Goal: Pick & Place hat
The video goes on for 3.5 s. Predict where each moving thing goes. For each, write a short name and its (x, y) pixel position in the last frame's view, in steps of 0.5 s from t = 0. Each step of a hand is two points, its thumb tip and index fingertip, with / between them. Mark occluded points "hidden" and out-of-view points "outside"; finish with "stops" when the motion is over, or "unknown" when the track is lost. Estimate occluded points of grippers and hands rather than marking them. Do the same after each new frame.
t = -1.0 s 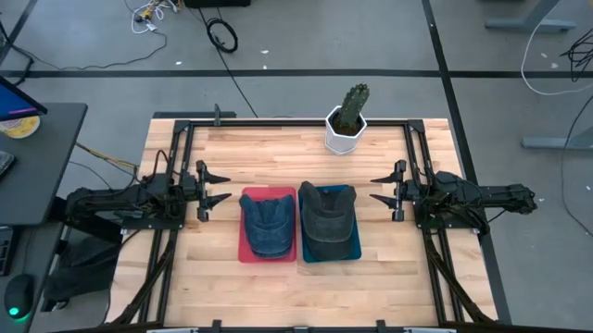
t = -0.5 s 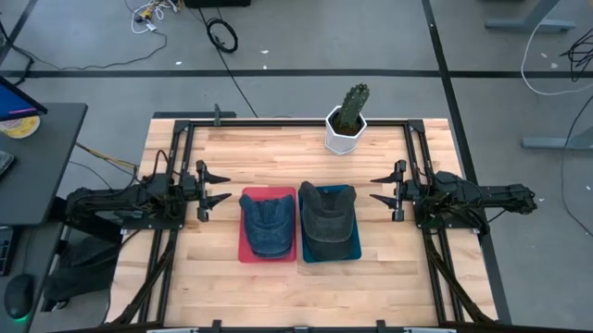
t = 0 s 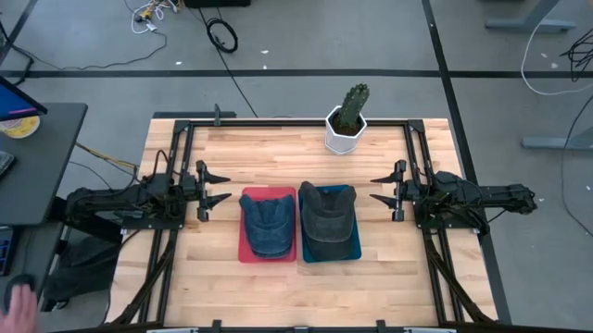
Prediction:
human hand: (1, 313)/(16, 287) (0, 300)/(8, 277) (0, 298)/(9, 275) (0, 298)/(8, 276) stops

